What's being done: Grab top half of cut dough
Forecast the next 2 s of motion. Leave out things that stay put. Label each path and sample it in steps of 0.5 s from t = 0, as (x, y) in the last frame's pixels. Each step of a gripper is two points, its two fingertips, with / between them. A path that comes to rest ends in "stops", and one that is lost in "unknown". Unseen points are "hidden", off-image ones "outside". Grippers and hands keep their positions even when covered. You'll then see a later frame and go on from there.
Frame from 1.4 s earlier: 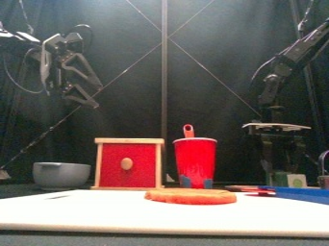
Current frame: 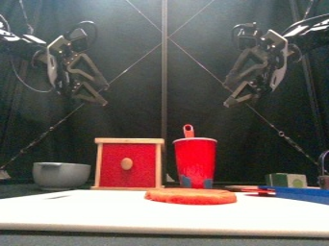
right gripper: (225, 86)/(225, 105) (219, 79)/(227, 106) (217, 108)/(238, 140) (206, 147)/(239, 179) (186, 163)/(226, 193)

